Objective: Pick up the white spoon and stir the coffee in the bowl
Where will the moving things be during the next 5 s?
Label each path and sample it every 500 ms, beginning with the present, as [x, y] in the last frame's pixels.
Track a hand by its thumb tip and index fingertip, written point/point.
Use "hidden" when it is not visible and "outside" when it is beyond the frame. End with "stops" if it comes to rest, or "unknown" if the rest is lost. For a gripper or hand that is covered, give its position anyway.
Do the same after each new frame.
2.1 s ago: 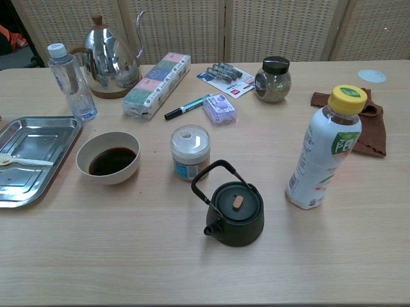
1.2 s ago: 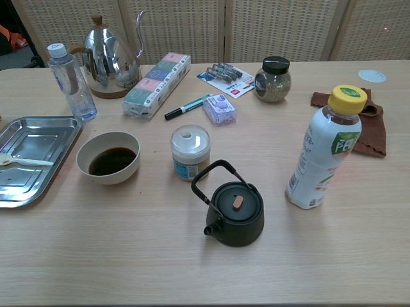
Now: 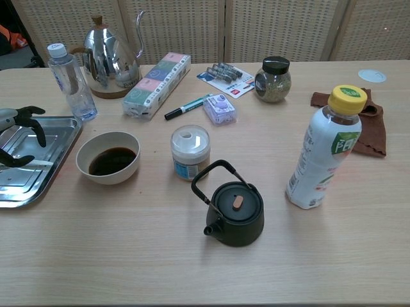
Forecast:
white plastic spoon: [19, 161] [19, 161] [19, 161] [20, 161] [22, 160] [22, 156] [29, 142] [45, 119] [98, 125] [121, 137] [129, 144]
left robot hand: [33, 157]/[44, 146] [39, 159]/[47, 151] [43, 166]/[51, 158] [46, 168]/[52, 162] [48, 169]/[53, 162] [46, 161]/[49, 156] [53, 145]/[55, 140] [60, 110]/[62, 104] [98, 106]/[100, 100] [121, 116]/[123, 111] [130, 125]/[131, 120]

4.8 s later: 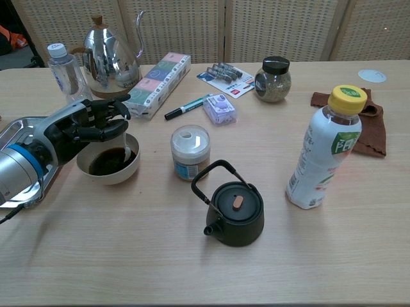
left robot hand: [127, 124]/[128, 118] [135, 127]/[136, 122] [127, 132]/[129, 126] [120, 125]/[121, 119] [132, 123]/[134, 117] [125, 127]/[127, 123] [122, 126]/[124, 122] [123, 128]/[125, 124] [118, 133]/[121, 129] [122, 129]/[125, 125] [133, 132]/[135, 127]

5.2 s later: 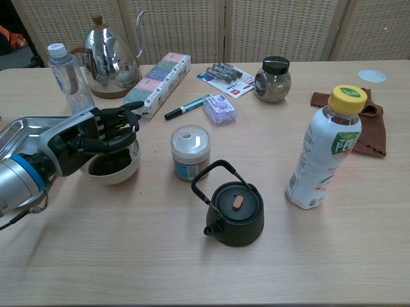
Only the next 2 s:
white plastic spoon: [132, 147] [119, 151] [124, 156] [128, 162] [128, 162]
left robot hand: [135, 136]/[136, 130] [120, 137]/[122, 133] [123, 136]/[126, 130] [115, 129]/[118, 117] [106, 120]/[108, 104]

